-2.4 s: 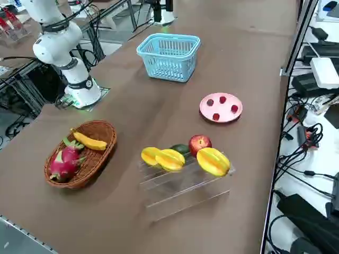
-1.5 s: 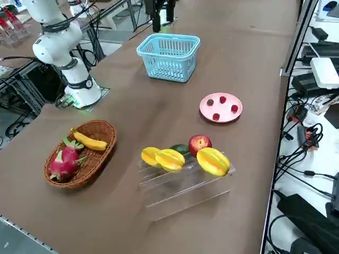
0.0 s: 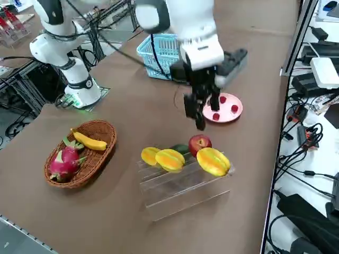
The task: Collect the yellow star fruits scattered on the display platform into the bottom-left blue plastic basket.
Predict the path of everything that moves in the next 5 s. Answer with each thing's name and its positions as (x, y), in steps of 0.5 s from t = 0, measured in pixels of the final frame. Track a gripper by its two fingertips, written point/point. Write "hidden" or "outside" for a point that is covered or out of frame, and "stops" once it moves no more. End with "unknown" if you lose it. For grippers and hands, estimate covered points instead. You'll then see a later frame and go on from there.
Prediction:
large yellow star fruit: (213, 161) (213, 161) (213, 161) (213, 161) (214, 161) (215, 161) (214, 160) (207, 155) (201, 124) (196, 78) (187, 62)
gripper: (200, 129)/(216, 111) (198, 153)/(214, 134) (196, 165)/(213, 145) (201, 164)/(218, 143) (204, 166)/(221, 145) (205, 167)/(220, 148) (213, 161)/(217, 155) (207, 158)/(212, 153) (198, 130)/(202, 126) (195, 69)/(199, 66) (180, 41)/(184, 40)

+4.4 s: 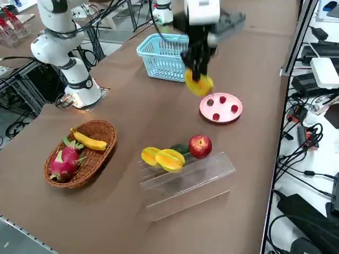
large yellow star fruit: (199, 83) (189, 66) (180, 50) (175, 52) (174, 63) (173, 65) hidden hidden hidden (173, 65) (173, 65)
gripper: (197, 81)/(201, 78) (183, 47)/(187, 46) (175, 34)/(179, 34) (171, 43)/(175, 42) (167, 41)/(181, 38) (169, 46)/(185, 41) (156, 76)/(174, 68) (154, 114)/(173, 103) (157, 148)/(176, 134) (158, 160)/(176, 144) (163, 161)/(180, 145)

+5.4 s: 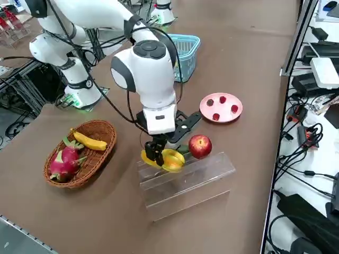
medium yellow star fruit: (171, 160) (174, 158) (175, 148) (167, 115) (170, 77) (175, 46) (173, 42) (174, 53) (175, 64) (175, 69) (175, 69)
gripper: (160, 164)/(176, 148) (168, 160)/(174, 153) (171, 153)/(174, 150) (163, 119)/(166, 116) (171, 60)/(174, 58) (173, 42)/(176, 41) (171, 39)/(174, 39) (166, 42)/(177, 38) (167, 45)/(184, 40) (157, 75)/(175, 67) (152, 117)/(169, 105)

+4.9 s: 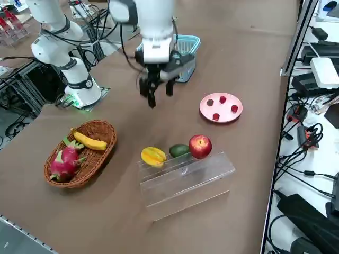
small yellow star fruit: (154, 157) (154, 157) (154, 157) (154, 157) (154, 157) (154, 157) (154, 157) (150, 154) (147, 151) (147, 123) (154, 86)
gripper: (152, 107)/(170, 96) (150, 137)/(167, 124) (146, 144)/(164, 131) (144, 151)/(162, 139) (142, 153)/(160, 141) (136, 159)/(155, 147) (138, 162)/(156, 151) (146, 159)/(152, 154) (146, 156)/(151, 153) (141, 123)/(145, 121) (157, 62)/(161, 60)

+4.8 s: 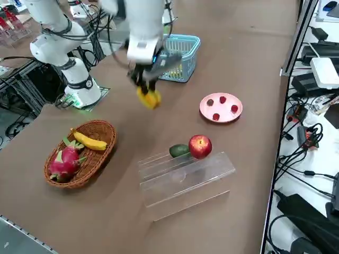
small yellow star fruit: (149, 97) (159, 75) (170, 53) (172, 47) (165, 58) (162, 63) stops
gripper: (146, 93)/(150, 91) (167, 40)/(171, 39) (176, 34)/(180, 33) (170, 40)/(176, 38) (167, 38)/(181, 34) (164, 35)/(179, 28) (152, 36)/(165, 25) (152, 28)/(163, 17) (161, 21)/(171, 11) (162, 22)/(172, 12) (158, 19)/(169, 9)

